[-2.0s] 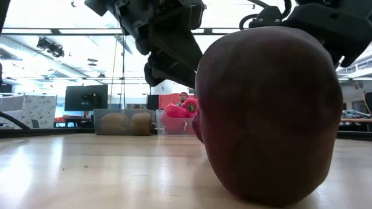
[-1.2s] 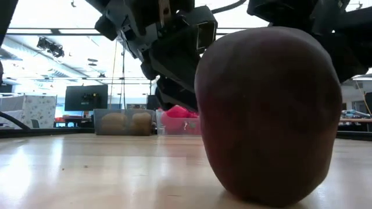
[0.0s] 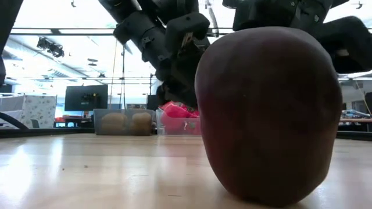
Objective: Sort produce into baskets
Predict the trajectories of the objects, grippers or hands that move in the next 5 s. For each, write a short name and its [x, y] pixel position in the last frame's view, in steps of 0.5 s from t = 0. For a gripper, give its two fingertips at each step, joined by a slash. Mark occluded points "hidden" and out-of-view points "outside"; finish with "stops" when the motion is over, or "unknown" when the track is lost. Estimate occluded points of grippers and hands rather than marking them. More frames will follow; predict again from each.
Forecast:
robot's left gripper: [207, 111]/[214, 101] [197, 72]/[204, 63] [196, 74]/[203, 65] [191, 80]/[197, 71] [199, 68]/[201, 57] [208, 54]/[216, 34] [217, 68]/[228, 47] [224, 64]/[238, 38] [226, 37]/[237, 3] [200, 43]/[207, 22] [190, 57]/[196, 43]
robot's right gripper: [270, 113]/[238, 107] [249, 85]/[251, 82] [258, 96]/[270, 95] [262, 96]/[279, 97] [280, 73]/[297, 84] [313, 39]/[331, 63] outside outside outside [311, 72]/[321, 83] [265, 77]/[280, 79]

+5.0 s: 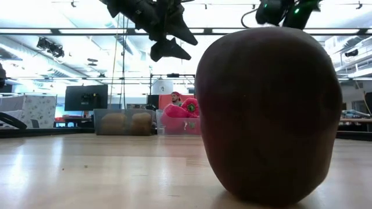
large dark red apple: [268, 115] [268, 115] [268, 115] [268, 115] [268, 115] [268, 115] [268, 115] [268, 115] [268, 115] [260, 113] [254, 93]
robot's left gripper: [190, 57]/[196, 43] [190, 57]/[194, 45] [194, 58]/[193, 48] [192, 72]/[193, 61] [203, 50]/[207, 31] [198, 40]/[205, 19] [194, 18]/outside [197, 15]/outside [201, 12]/outside [210, 13]/outside [199, 44]/[210, 25]
robot's right gripper: [265, 77]/[280, 79] [266, 99]/[284, 99] [250, 78]/[268, 88] [238, 42]/[251, 67] outside/[219, 38] outside/[221, 63] outside/[214, 56] outside/[226, 68] outside/[225, 87] [296, 42]/[228, 88] [264, 40]/[236, 72]

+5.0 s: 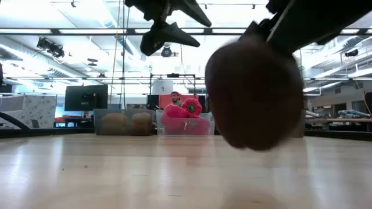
large dark red apple: [254, 93] [243, 83] [273, 87] [284, 102] [290, 108] stops
robot's left gripper: [199, 44]/[210, 25] [201, 45]/[208, 33] [198, 49]/[203, 42] [191, 47]/[196, 41] [167, 30]/[169, 25] [156, 7]/[156, 5] [136, 15]/[136, 15] [133, 26]/[133, 26] [104, 34]/[104, 34] [98, 43]/[98, 43] [90, 40]/[90, 40]
robot's right gripper: [264, 40]/[236, 72] [241, 66]/[240, 69] [275, 80]/[282, 78] [277, 87]/[290, 85] [256, 64]/[271, 73] outside outside outside outside outside [293, 15]/[293, 16]

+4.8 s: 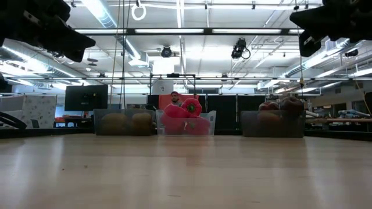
robot's left gripper: [95, 43]/[95, 43] [93, 43]/[93, 43] [101, 42]/[101, 42] [97, 52]/[97, 52] [98, 54]/[98, 54] stops
robot's right gripper: [292, 13]/[291, 13] [294, 22]/[294, 22] [298, 19]/[297, 20] [301, 22]/[301, 22] [301, 28]/[300, 29] [301, 32]/[299, 33] stops

